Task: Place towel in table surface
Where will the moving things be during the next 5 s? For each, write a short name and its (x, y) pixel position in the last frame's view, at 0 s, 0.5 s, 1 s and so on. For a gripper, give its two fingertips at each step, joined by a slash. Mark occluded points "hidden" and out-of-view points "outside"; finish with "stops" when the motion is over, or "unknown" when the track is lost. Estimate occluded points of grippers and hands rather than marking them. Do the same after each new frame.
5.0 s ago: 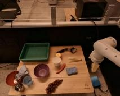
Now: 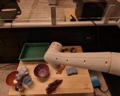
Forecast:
robot's right gripper: (60, 72)/(50, 62) (44, 74)/(33, 65) (34, 73)/(22, 63) (32, 74)/(20, 64) (31, 73)/(21, 65) (28, 72)/(20, 64) (30, 71)/(23, 59) (29, 71)/(23, 58) (25, 68)/(21, 61) (26, 69)/(20, 62) (26, 71)/(19, 65)

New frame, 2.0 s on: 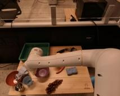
robot's right gripper: (31, 73)/(21, 65) (28, 72)/(20, 64) (30, 71)/(23, 59) (29, 71)/(23, 58) (25, 68)/(21, 61) (26, 69)/(20, 62) (26, 71)/(19, 65) (26, 73)/(18, 68) (25, 75)/(17, 70) (25, 76)/(18, 71) (23, 73)/(21, 72)

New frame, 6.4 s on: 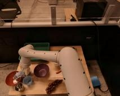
gray towel: (21, 74) (21, 74) (22, 74) (22, 74) (20, 73) (18, 72) (18, 71) (19, 69) (21, 68) (24, 66) (26, 65)
robot's right gripper: (27, 76)/(17, 69) (26, 77)/(18, 70) (25, 76)/(19, 72) (22, 74)/(21, 73) (20, 72)/(19, 72) (20, 71)/(19, 70) (20, 69)/(19, 68) (20, 68)/(19, 67) (23, 64)/(22, 64) (25, 64)/(24, 63) (27, 65)/(26, 63)

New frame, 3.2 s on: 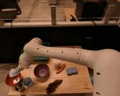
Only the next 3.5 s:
gray towel: (18, 71) (20, 69) (22, 67) (24, 65) (27, 65) (28, 66) (28, 69) (28, 71)
robot's right gripper: (20, 69)/(19, 68) (21, 66)/(21, 65) (24, 64)/(24, 63) (25, 64)/(25, 63) (29, 66)/(25, 63) (31, 69)/(24, 60) (30, 68)/(22, 60) (29, 68)/(20, 60)

